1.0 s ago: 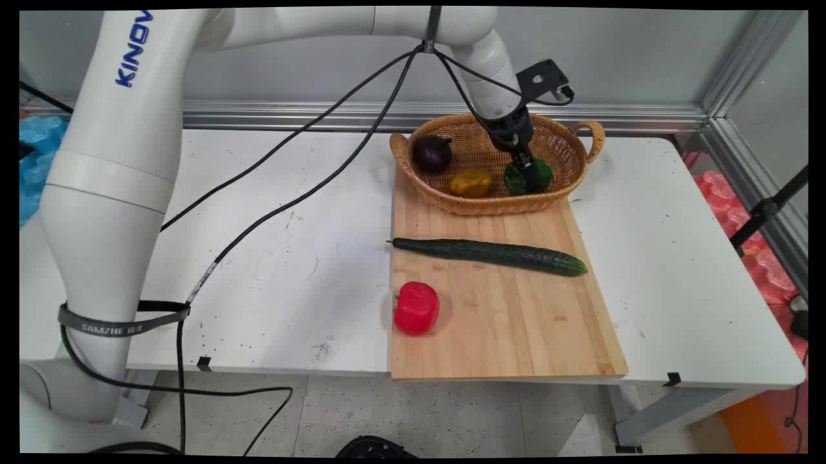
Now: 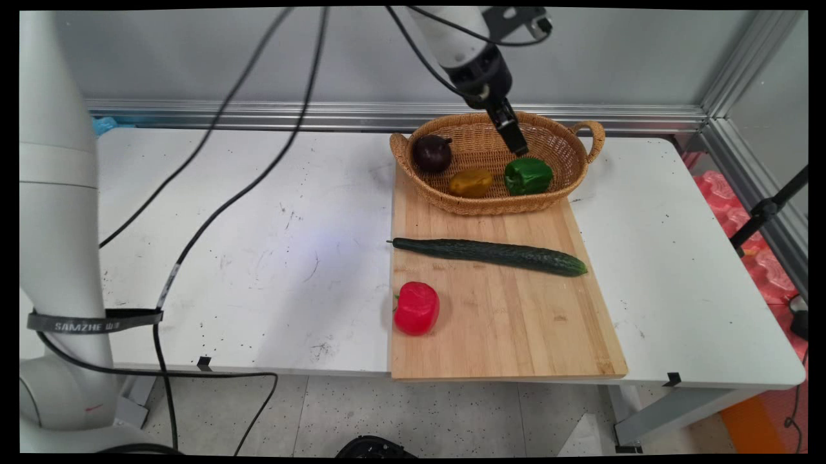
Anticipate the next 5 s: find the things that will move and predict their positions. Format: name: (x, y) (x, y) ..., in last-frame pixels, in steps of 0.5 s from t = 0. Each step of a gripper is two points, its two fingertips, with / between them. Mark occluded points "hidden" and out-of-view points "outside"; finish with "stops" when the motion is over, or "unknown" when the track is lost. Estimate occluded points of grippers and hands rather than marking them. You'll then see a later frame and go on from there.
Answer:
long green cucumber: (490, 254) (490, 254) (490, 254) (490, 254) (490, 254) (490, 254) (490, 254) (491, 254) (494, 252) (491, 227) (480, 175)
black robot gripper: (521, 152)/(508, 115) (471, 162)/(467, 116) (431, 176)/(432, 126) (404, 197)/(407, 147) (429, 219)/(428, 170) (460, 246)/(464, 201) (482, 264)/(484, 222) (492, 271)/(493, 231) (497, 264)/(496, 239) (496, 236)/(493, 219) (487, 184)/(485, 167)

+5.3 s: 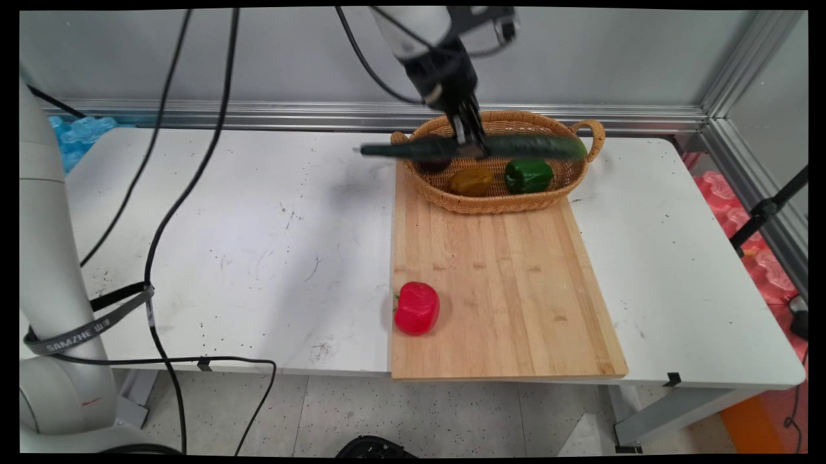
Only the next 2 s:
long green cucumber: (475, 147) (460, 108) (454, 89) (466, 104) (475, 116)
black robot gripper: (483, 156)/(480, 139) (469, 118)/(466, 101) (463, 99)/(462, 82) (473, 113)/(472, 97) (481, 125)/(480, 110)

